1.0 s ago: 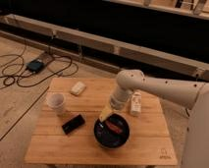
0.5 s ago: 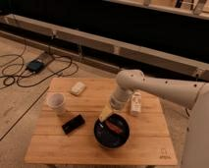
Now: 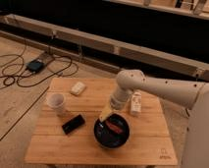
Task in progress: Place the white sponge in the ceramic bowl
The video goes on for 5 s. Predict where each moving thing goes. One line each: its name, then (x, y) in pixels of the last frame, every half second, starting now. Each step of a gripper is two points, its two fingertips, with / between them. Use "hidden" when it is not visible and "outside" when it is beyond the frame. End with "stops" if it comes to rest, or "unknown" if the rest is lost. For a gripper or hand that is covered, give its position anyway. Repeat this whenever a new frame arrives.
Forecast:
robot's right gripper: (102, 122)/(117, 113) (102, 122)/(117, 113) (102, 122)/(117, 113) (102, 122)/(117, 113) (99, 114)/(114, 105) (87, 101)/(102, 92) (78, 95)/(92, 86) (73, 92)/(86, 83) (71, 92)/(84, 82) (72, 92)/(84, 83) (74, 92)/(83, 84)

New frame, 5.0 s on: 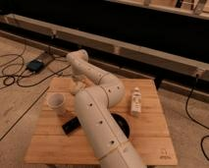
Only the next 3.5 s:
white sponge: (78, 89) (80, 89) (87, 90) (93, 90) (103, 95) (106, 110) (108, 120) (108, 124)
robot's right gripper: (74, 92)/(83, 84) (81, 88)/(82, 86) (88, 86)/(89, 85) (95, 86)/(96, 86) (105, 92)/(106, 92) (109, 104)/(110, 104) (108, 117)/(110, 115) (106, 126)/(113, 115)

